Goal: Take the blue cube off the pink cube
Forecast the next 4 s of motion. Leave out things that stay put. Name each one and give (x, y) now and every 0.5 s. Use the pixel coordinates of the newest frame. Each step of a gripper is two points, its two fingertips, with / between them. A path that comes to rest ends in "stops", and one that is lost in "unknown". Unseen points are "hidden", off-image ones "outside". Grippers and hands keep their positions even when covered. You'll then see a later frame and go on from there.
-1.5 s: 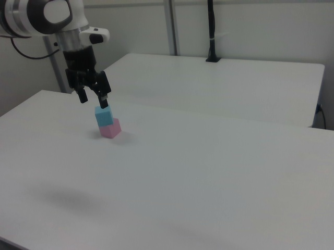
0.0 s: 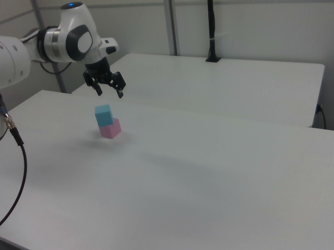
blue cube: (104, 116) (104, 116) (100, 114) (90, 109) (82, 114) (79, 134) (75, 153) (74, 158) (74, 159)
gripper: (121, 97)/(102, 95) (113, 107)/(94, 108) (113, 113)/(97, 115) (108, 105)/(96, 106) (79, 119)/(67, 118) (73, 147)/(62, 145) (79, 157)/(69, 154) (81, 157)/(65, 152) (89, 135)/(72, 132)

